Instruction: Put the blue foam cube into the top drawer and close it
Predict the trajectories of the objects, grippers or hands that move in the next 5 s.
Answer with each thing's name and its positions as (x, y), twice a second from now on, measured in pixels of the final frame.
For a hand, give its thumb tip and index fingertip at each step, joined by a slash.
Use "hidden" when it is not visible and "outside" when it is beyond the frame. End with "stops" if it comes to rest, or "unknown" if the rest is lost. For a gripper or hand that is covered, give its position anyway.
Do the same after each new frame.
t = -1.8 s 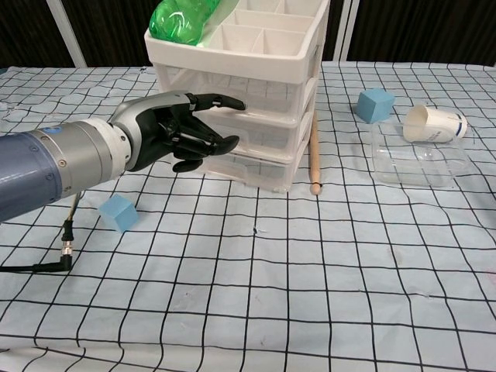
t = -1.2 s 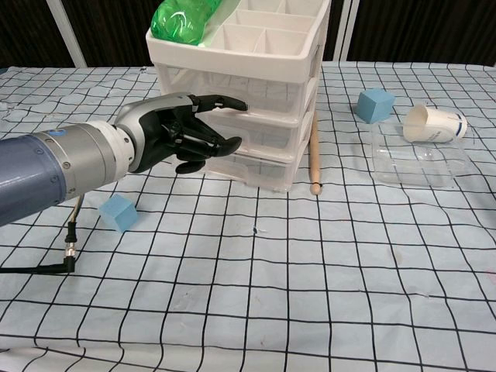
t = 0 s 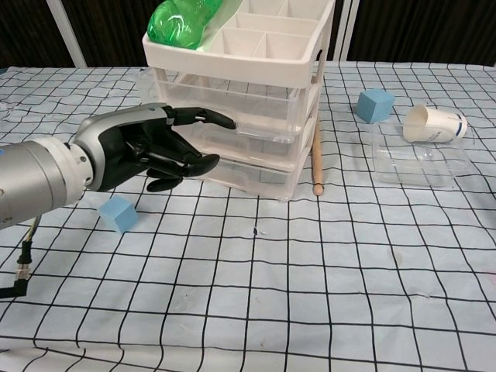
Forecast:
clear plastic drawer: (233, 91) (230, 95) (230, 95) (230, 95) (230, 95) (224, 103) (219, 110) stops
black and silver robot hand: (219, 157)/(235, 126) (193, 180)/(210, 121) (172, 165)/(199, 98) (160, 136)/(190, 77) (165, 128)/(189, 88) (162, 133)/(182, 106) (154, 137)/(180, 91) (90, 135)/(121, 73) (29, 156)/(59, 101) (47, 208)/(77, 164) (85, 231)/(118, 189)

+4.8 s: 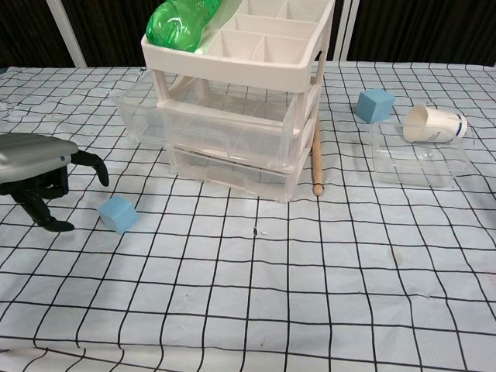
blue foam cube: (119, 213) (119, 214) (118, 211) (106, 175) (98, 98) (161, 80) (190, 109) (194, 122) stops
black and silver robot hand: (73, 227)/(106, 184) (100, 232)/(129, 196) (109, 220)/(126, 199) (97, 185)/(116, 164) (89, 111)/(111, 85) (152, 89)/(170, 58) (172, 96)/(186, 68) (158, 107)/(163, 93) (129, 160)/(128, 157) (164, 195)/(162, 190) (180, 199)/(178, 195)

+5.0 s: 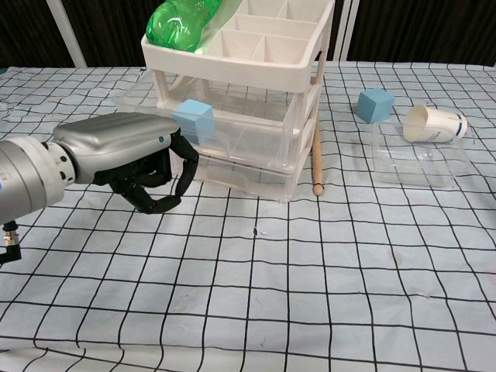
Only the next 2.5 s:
blue foam cube: (194, 122) (196, 111) (208, 98) (216, 94) stops
clear plastic drawer: (217, 112) (222, 104) (231, 92) (239, 85) stops
black and silver robot hand: (180, 199)/(178, 195) (205, 188)/(203, 184) (221, 175)/(220, 170) (229, 161)/(228, 157) (185, 156)/(184, 152) (84, 105)/(82, 100)

